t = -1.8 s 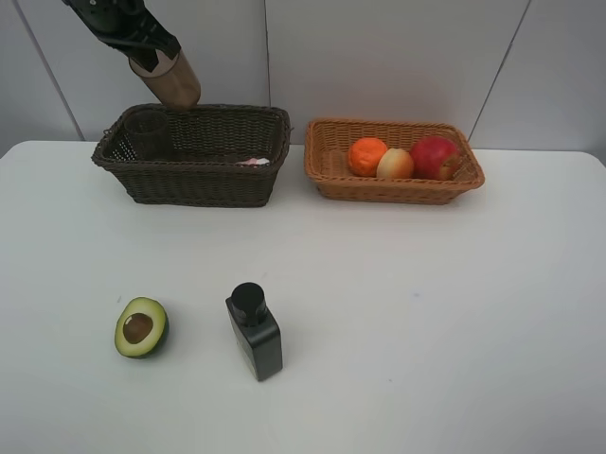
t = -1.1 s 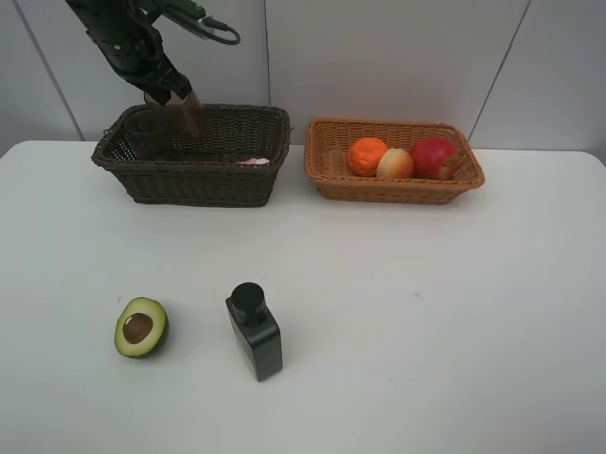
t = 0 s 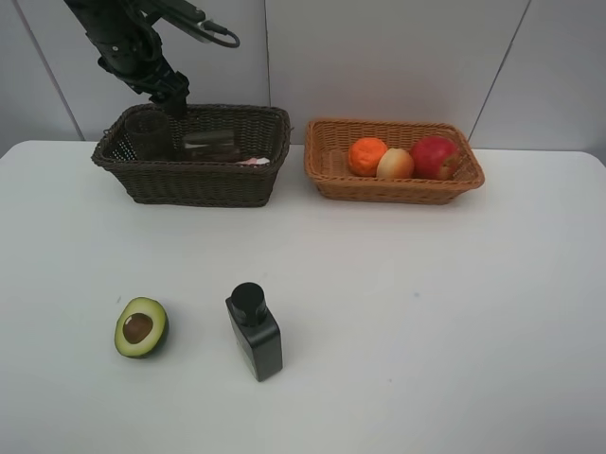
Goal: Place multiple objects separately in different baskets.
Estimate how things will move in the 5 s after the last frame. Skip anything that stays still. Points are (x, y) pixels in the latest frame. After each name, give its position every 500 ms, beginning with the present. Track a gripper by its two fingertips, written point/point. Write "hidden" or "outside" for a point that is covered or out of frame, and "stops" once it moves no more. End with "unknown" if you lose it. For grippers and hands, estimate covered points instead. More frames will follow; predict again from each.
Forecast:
robot gripper: (178, 118)/(185, 101) (178, 119)/(184, 102) (176, 110)/(184, 94) (182, 97)/(190, 86) (187, 133)/(196, 113) (121, 220)/(151, 185) (79, 305)/(138, 254) (86, 338)/(147, 285) (102, 349)/(157, 302) (112, 355)/(162, 312) (114, 358)/(163, 316)

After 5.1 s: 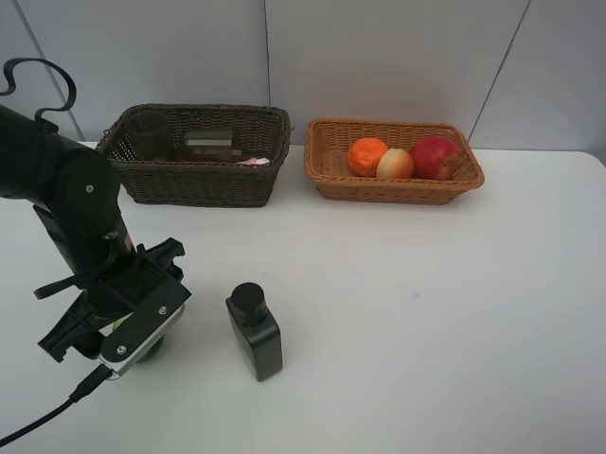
avocado half: (138, 332) (141, 330) (141, 330) (141, 330) (151, 303) (160, 245) (197, 172) (259, 120) (315, 96) (337, 94) (350, 101)
robot gripper: (115, 358)/(163, 317) (123, 349)/(156, 320) (123, 349)/(157, 319) (124, 349)/(157, 319) (136, 328)/(164, 295) (146, 271)/(169, 237) (186, 198)/(200, 165) (254, 147)/(261, 115) (315, 124)/(317, 92) (342, 120)/(338, 89) (359, 123)/(350, 95)

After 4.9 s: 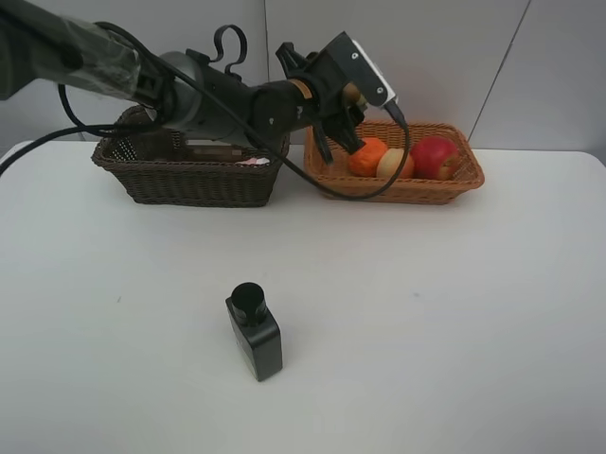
avocado half: (349, 98) (352, 109) (352, 111) (352, 112) (335, 152) (336, 144) stops
robot gripper: (358, 121)/(349, 93) (361, 130)/(352, 101) (362, 132)/(352, 104) (362, 133)/(351, 103) (365, 136)/(346, 97) (365, 137)/(345, 98) (365, 139)/(345, 98) (365, 140)/(345, 98) (355, 121)/(339, 82) (279, 136)/(279, 93) (202, 172)/(226, 126)

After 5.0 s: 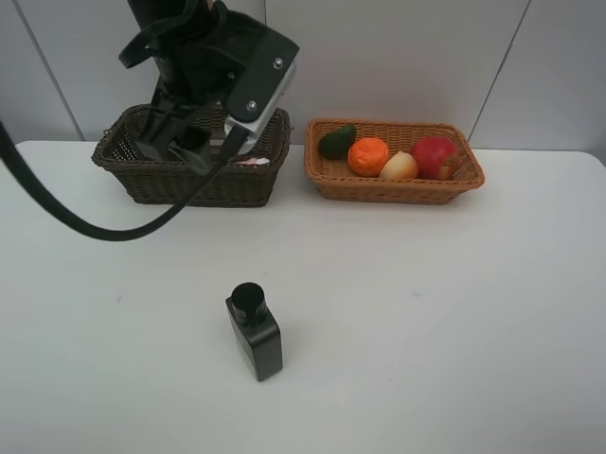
robot gripper: (202, 172)/(226, 126) (216, 197)/(260, 151) (205, 262)/(260, 216) (215, 281)/(270, 237) (230, 304)/(286, 257) (223, 314)/(281, 268) (221, 334)/(278, 291) (233, 352)/(286, 309) (237, 355)/(284, 316) (247, 344)/(275, 322) (247, 344)/(275, 322)

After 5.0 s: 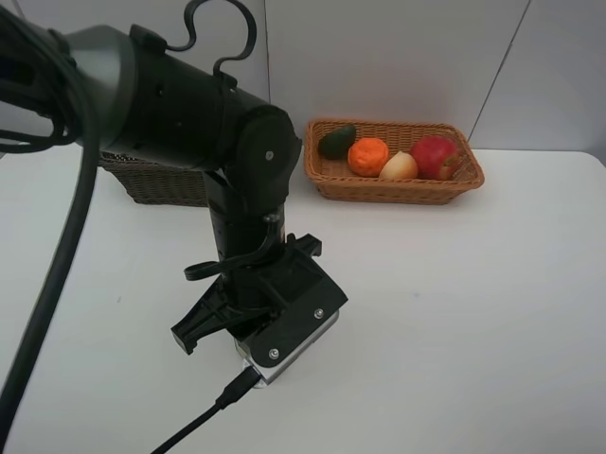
black rectangular bottle: (259, 331) (264, 300) (272, 211) (261, 138) (253, 89) (253, 114) (251, 127) (249, 135) (247, 142) stops
robot gripper: (247, 344)/(275, 322) (257, 314)/(281, 291) (266, 222)/(280, 201) (255, 149)/(265, 130) (246, 98)/(253, 81) (246, 120)/(254, 104) (245, 130)/(254, 112) (244, 134)/(253, 114) (243, 138)/(252, 115) stops

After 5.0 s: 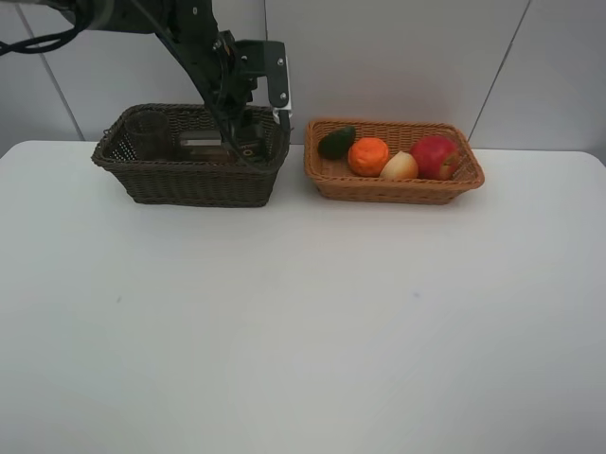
robot gripper: (241, 139)/(252, 113) (241, 139)/(252, 113) (239, 139)/(250, 113) (229, 132)/(237, 107) (210, 107)/(215, 84) outside outside outside outside outside outside

